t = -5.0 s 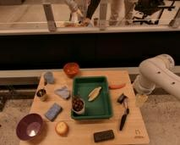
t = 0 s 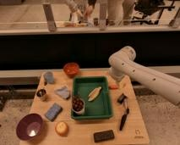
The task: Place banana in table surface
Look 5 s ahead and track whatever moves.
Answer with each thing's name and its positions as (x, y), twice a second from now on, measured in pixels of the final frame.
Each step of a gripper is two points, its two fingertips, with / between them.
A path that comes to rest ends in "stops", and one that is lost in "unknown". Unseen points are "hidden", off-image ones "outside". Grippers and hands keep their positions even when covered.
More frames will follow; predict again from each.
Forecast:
robot's right gripper: (120, 87)/(107, 74) (118, 86)/(104, 74) (116, 85)/(102, 73) (114, 84)/(100, 73) (112, 84)/(98, 74) (111, 85)/(96, 75) (109, 85)/(94, 77) (108, 86)/(93, 79) stops

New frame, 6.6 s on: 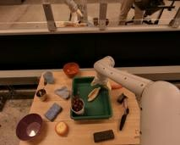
pale yellow banana: (94, 94) (93, 94) (91, 94) (91, 94) (91, 94) (91, 94) (90, 93) (90, 93) stops
robot's right gripper: (107, 89)/(91, 84) (114, 85)/(98, 80) (110, 86)/(94, 80) (102, 87)/(87, 80) (100, 89)/(85, 81) (99, 92)/(85, 85) (95, 92)/(89, 89) (93, 90)/(92, 89) (95, 85)/(94, 85) (94, 84)/(93, 84) (95, 83)/(94, 83)

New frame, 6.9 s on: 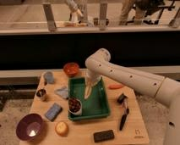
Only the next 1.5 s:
pale yellow banana: (88, 91) (91, 92) (97, 96) (100, 98)
robot's right gripper: (90, 84)/(89, 84) (93, 86)/(92, 86) (99, 90)/(97, 90) (105, 91)/(104, 92)

